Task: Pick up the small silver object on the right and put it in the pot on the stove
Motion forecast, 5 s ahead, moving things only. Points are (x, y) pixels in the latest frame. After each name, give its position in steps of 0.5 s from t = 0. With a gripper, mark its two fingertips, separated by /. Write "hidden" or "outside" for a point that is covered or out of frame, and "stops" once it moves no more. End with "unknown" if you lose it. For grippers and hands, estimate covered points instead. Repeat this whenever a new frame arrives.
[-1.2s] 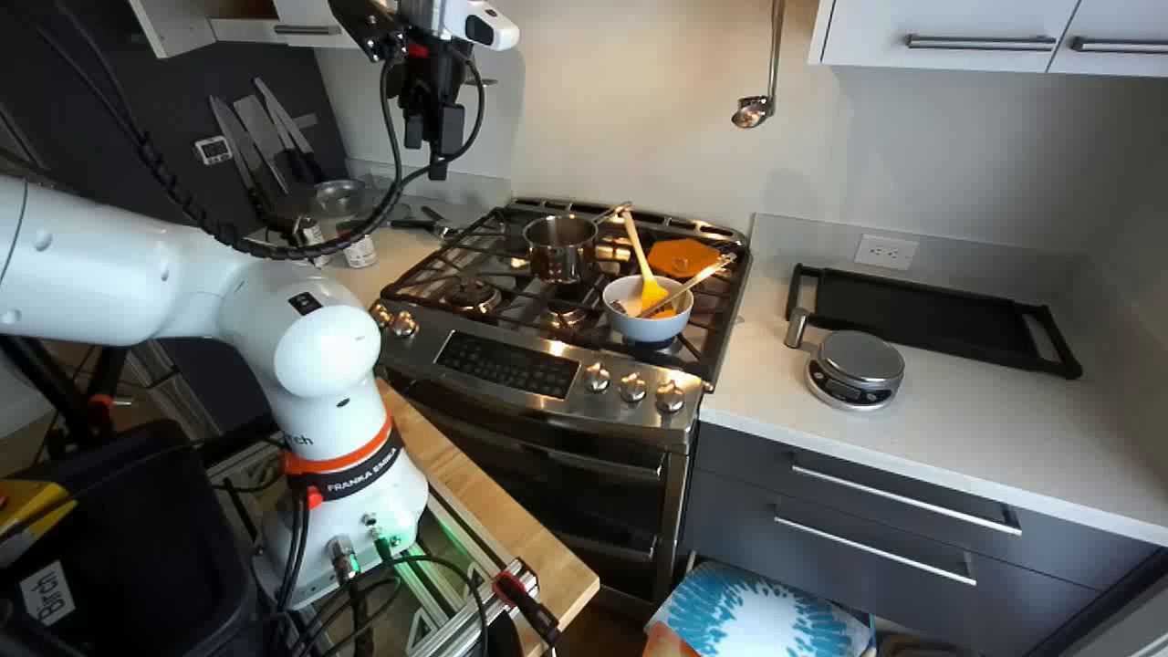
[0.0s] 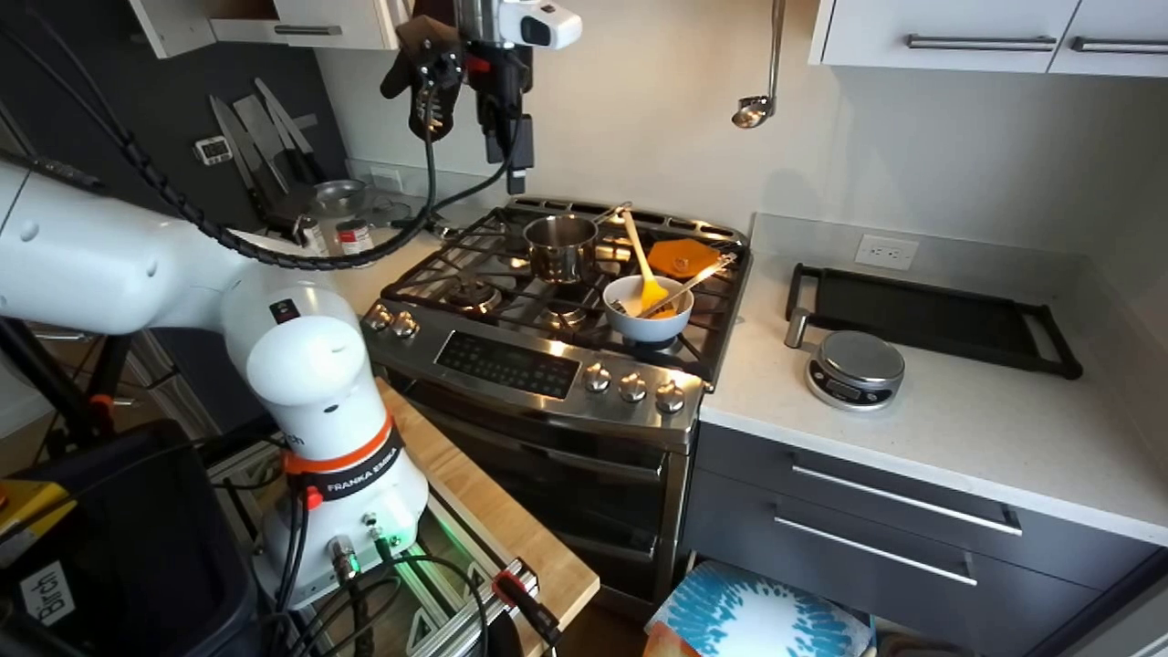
gripper: (522, 196)/(502, 168) (671, 284)/(649, 256) (695, 303)/(672, 275) (688, 305)/(669, 273) (745, 337)/(723, 296) (816, 343)/(777, 315) (817, 335)/(776, 308) (819, 331)/(773, 311) (829, 330)/(782, 317) (828, 323)/(790, 314) (811, 319)/(794, 315)

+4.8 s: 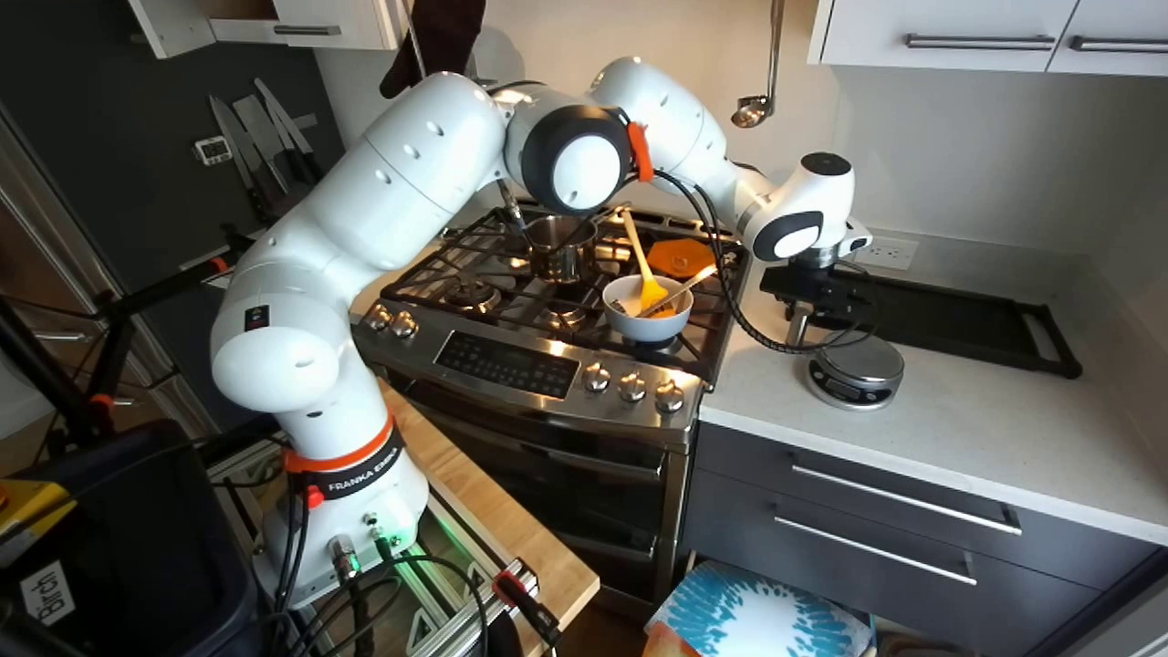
small silver cylinder: (798, 325) (802, 305) (796, 265) (729, 235) (676, 201) (662, 195) (612, 181) (580, 188) (560, 202) (560, 216) (558, 230)
gripper: (815, 321)/(793, 316) (825, 304)/(807, 300) (813, 258)/(794, 254) (744, 227)/(725, 224) (684, 191)/(667, 191) (684, 188)/(667, 189) (608, 170)/(593, 172) (587, 175)/(573, 176) (558, 194)/(545, 195) (569, 210)/(556, 213) (563, 223)/(550, 226)

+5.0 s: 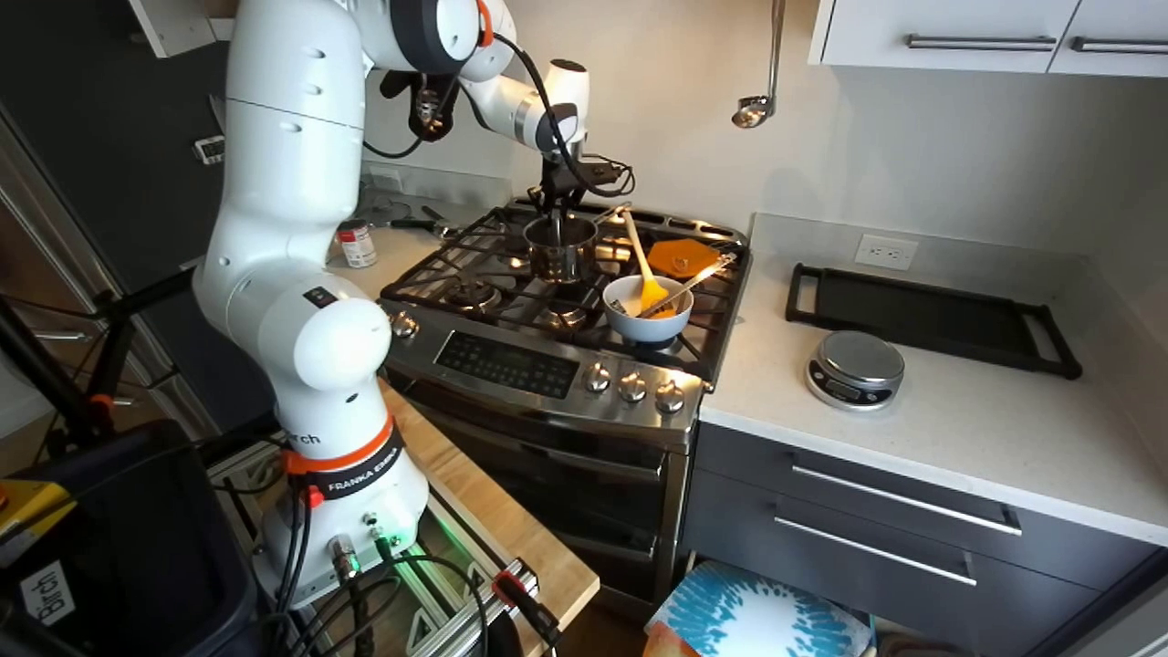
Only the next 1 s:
gripper: (563, 223)/(550, 226) (566, 230)/(547, 234) (588, 180)/(553, 191)

